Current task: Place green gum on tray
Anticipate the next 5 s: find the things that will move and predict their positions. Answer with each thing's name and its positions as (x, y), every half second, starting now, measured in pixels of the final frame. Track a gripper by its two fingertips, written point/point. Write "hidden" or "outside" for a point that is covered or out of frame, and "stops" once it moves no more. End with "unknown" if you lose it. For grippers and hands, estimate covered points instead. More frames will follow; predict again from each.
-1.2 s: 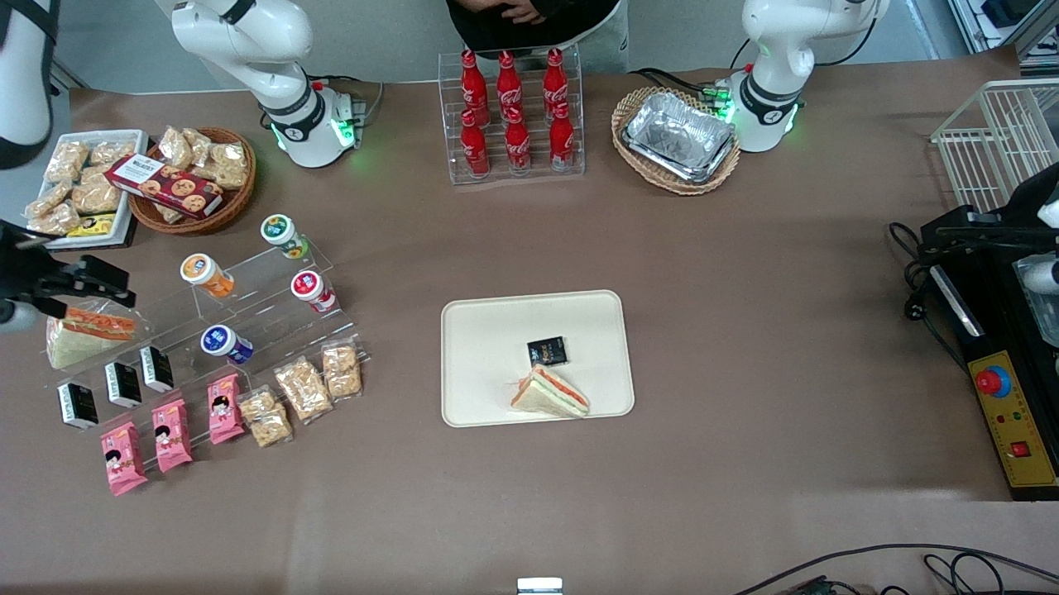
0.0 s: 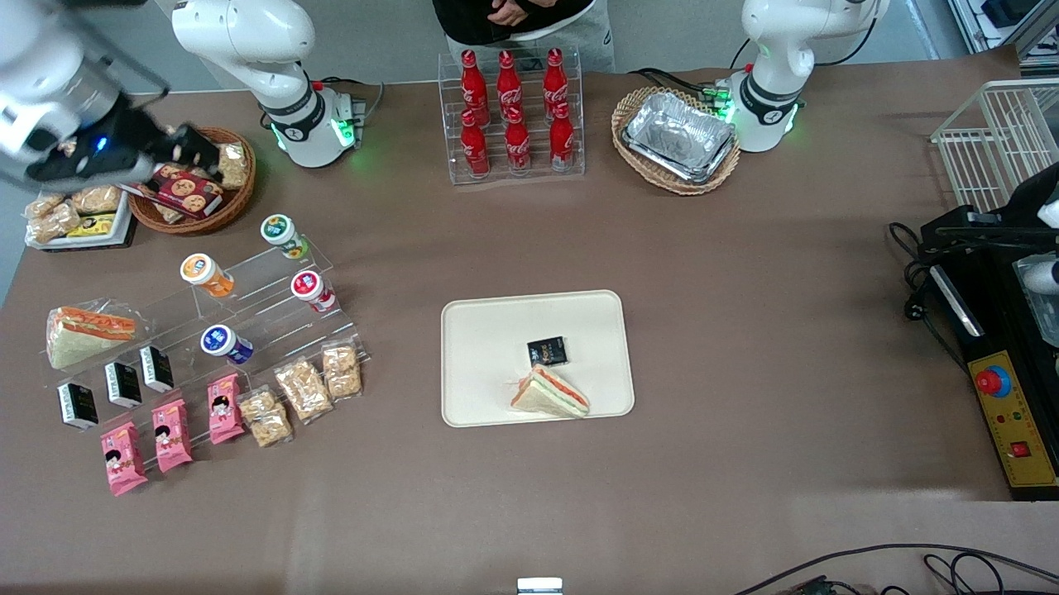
green gum bottle: (285, 235) (285, 235) (285, 235) (285, 235) (287, 235) (291, 236) (279, 223) (252, 187) (383, 234) (432, 276) hidden
robot gripper: (213, 174)/(218, 159) (235, 144)/(241, 129) (257, 171)/(265, 155) (285, 216)/(296, 202) (287, 234)/(305, 219) (285, 240)/(307, 225) (273, 226)/(294, 210) (247, 189)/(267, 171) (379, 236)/(399, 220) (449, 298)/(469, 284) (471, 324)/(492, 309)

